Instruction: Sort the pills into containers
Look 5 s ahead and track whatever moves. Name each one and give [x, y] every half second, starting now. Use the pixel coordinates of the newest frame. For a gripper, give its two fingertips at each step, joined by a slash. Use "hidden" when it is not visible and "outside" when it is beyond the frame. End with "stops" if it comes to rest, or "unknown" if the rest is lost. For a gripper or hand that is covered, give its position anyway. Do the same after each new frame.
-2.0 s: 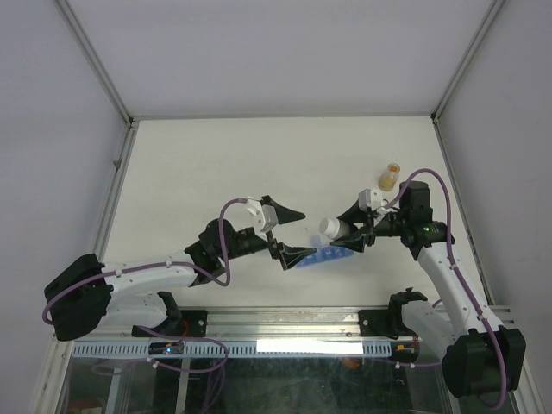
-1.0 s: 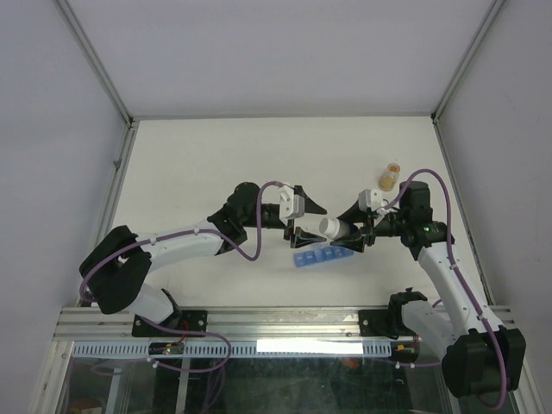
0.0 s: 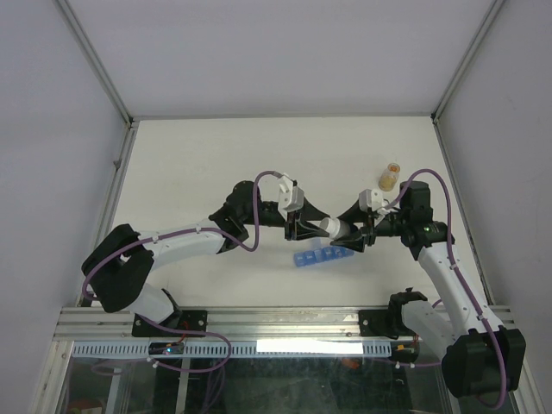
white bottle cap: [327, 226] [329, 226] [329, 226] [329, 226] [328, 226] [328, 226] [328, 226] [328, 225] [327, 224] [323, 213] [304, 218]
robot's left gripper: [330, 223]/[330, 232] [330, 223]/[336, 230] [322, 222]/[342, 233] [303, 219]/[318, 250] [321, 206]/[325, 241] [330, 213]/[331, 238] [332, 221]/[332, 234] [329, 222]/[333, 230] [325, 221]/[332, 225] [322, 216]/[329, 216] [308, 213]/[315, 215]

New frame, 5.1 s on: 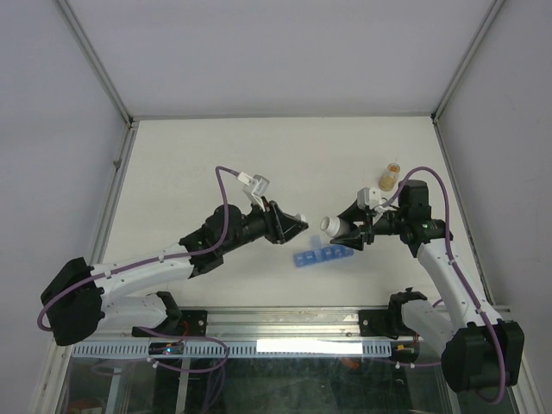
white pill bottle: [339, 228] [339, 228] [348, 203] [358, 178] [367, 160] [355, 171] [339, 197] [334, 240] [338, 249] stops
white bottle cap: [299, 221] hidden hidden hidden hidden hidden [236, 226] stops
robot's left gripper: [300, 219]/[306, 222] [244, 218]/[253, 217] [232, 224]/[241, 219] [227, 226]/[245, 218] [242, 211]/[258, 214] [259, 212]/[268, 233] [247, 203]/[265, 223] [236, 206]/[257, 224] [237, 208]/[259, 227] stops
robot's right gripper: [330, 239]/[330, 222] [330, 239]/[330, 222] [330, 239]/[331, 222] [331, 239]/[331, 222] [347, 164]/[352, 147] [358, 158]/[362, 140] [325, 215]/[326, 197] [330, 254]/[328, 238] [334, 260]/[332, 245] [335, 261]/[333, 246] [335, 265]/[333, 250]

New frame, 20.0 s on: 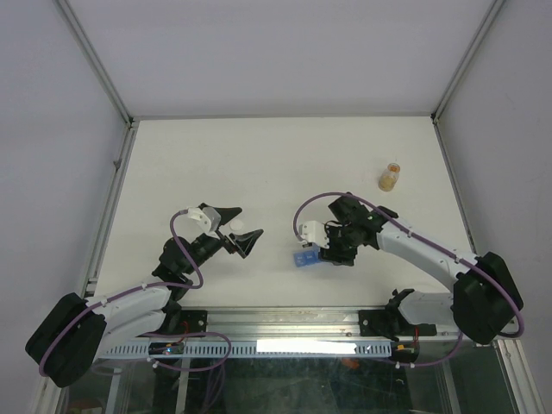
white pill bottle: [329, 248] [329, 248] [329, 248] [329, 248] [328, 248] [328, 247] [328, 247] [328, 249] [331, 246] [332, 232] [333, 208]
robot's right gripper: [335, 263]/[335, 247] [336, 262]/[335, 247] [335, 263]/[335, 247] [336, 264]/[335, 248] [335, 263]/[335, 247] [335, 262]/[335, 247] [336, 263]/[336, 248] [334, 264]/[334, 248] [330, 259]/[331, 244] [327, 246]/[329, 230] [327, 190]/[335, 175]

